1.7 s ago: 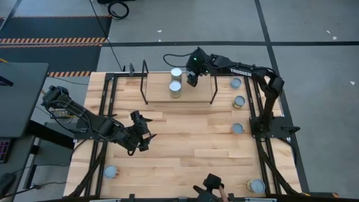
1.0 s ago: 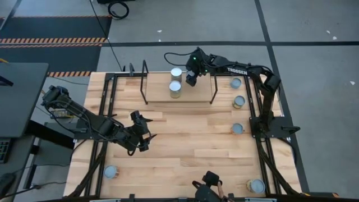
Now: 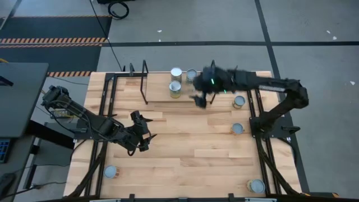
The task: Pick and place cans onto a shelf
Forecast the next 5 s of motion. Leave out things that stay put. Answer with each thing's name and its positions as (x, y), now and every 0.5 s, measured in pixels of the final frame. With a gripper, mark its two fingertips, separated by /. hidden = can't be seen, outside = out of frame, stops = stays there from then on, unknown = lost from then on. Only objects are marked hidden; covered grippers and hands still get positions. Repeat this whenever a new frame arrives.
robot's left gripper: (153, 121)/(157, 134) (153, 121)/(157, 134) (153, 132)/(155, 146) stops
robot's right gripper: (189, 98)/(192, 84) (210, 155)/(211, 139) (238, 178)/(241, 163) (256, 192)/(263, 178) (254, 193)/(261, 180) (256, 195)/(263, 181) (255, 194)/(262, 180) (259, 192)/(266, 178) (256, 190)/(263, 177) (248, 183)/(252, 172) (213, 148)/(212, 136)

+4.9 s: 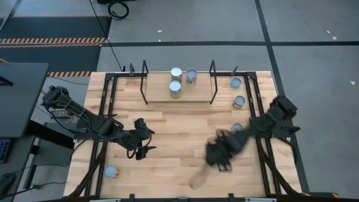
robot's right gripper: (220, 158)/(220, 146) (198, 115)/(196, 104) (199, 99)/(195, 89) (196, 94)/(191, 84) (193, 93)/(189, 82) (196, 92)/(194, 80) (208, 93)/(209, 82) (196, 85)/(197, 76) (199, 88)/(200, 80) (199, 89)/(199, 81) (192, 79)/(194, 71)

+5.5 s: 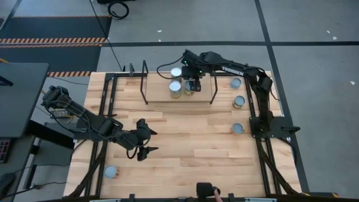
robot's right gripper: (191, 84)/(191, 75) (190, 86)/(190, 76) (192, 88)/(191, 78) (191, 87)/(191, 77) (190, 86)/(189, 78) (189, 85)/(189, 76) (189, 87)/(189, 78) (188, 86)/(188, 77) (188, 84)/(188, 76) (190, 87)/(190, 81) (191, 88)/(191, 85)

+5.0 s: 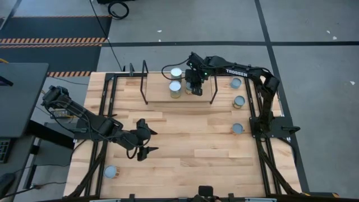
robot's right gripper: (191, 88)/(191, 85) (190, 88)/(191, 85) (190, 88)/(191, 85) (200, 98)/(199, 94) (232, 129)/(233, 124) (234, 127)/(239, 117) (235, 110)/(240, 99) (237, 98)/(247, 92) (234, 99)/(245, 100) (232, 101)/(244, 103) (233, 98)/(243, 100)

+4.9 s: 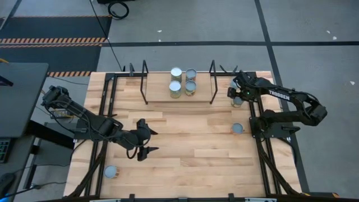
short can with yellow-green label: (237, 102) hidden hidden hidden hidden hidden hidden hidden hidden hidden (204, 90)
robot's right gripper: (233, 97)/(243, 99) (232, 99)/(242, 101) (235, 88)/(245, 88) (211, 64)/(221, 62) (197, 77)/(203, 69) (202, 89)/(204, 80) (200, 92)/(202, 83) (202, 95)/(204, 87) (202, 95)/(204, 84) (194, 80)/(197, 69) (191, 73)/(195, 62)

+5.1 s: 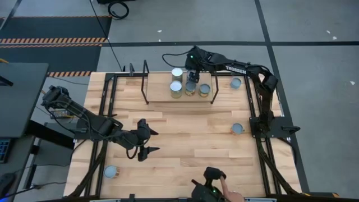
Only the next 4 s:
robot's left gripper: (159, 135)/(160, 148) (159, 135)/(160, 148) (159, 135)/(160, 149) (159, 135)/(160, 149) (159, 135)/(160, 148) (160, 135)/(162, 149) (166, 142)/(164, 156) (137, 154)/(140, 168) (123, 179)/(124, 193)
robot's right gripper: (191, 72)/(195, 62) (190, 73)/(194, 62) (199, 64)/(205, 52) (227, 72)/(237, 64) (217, 107)/(220, 96) (204, 134)/(202, 120) (205, 142)/(203, 127) (202, 138)/(202, 124) (195, 144)/(196, 131)

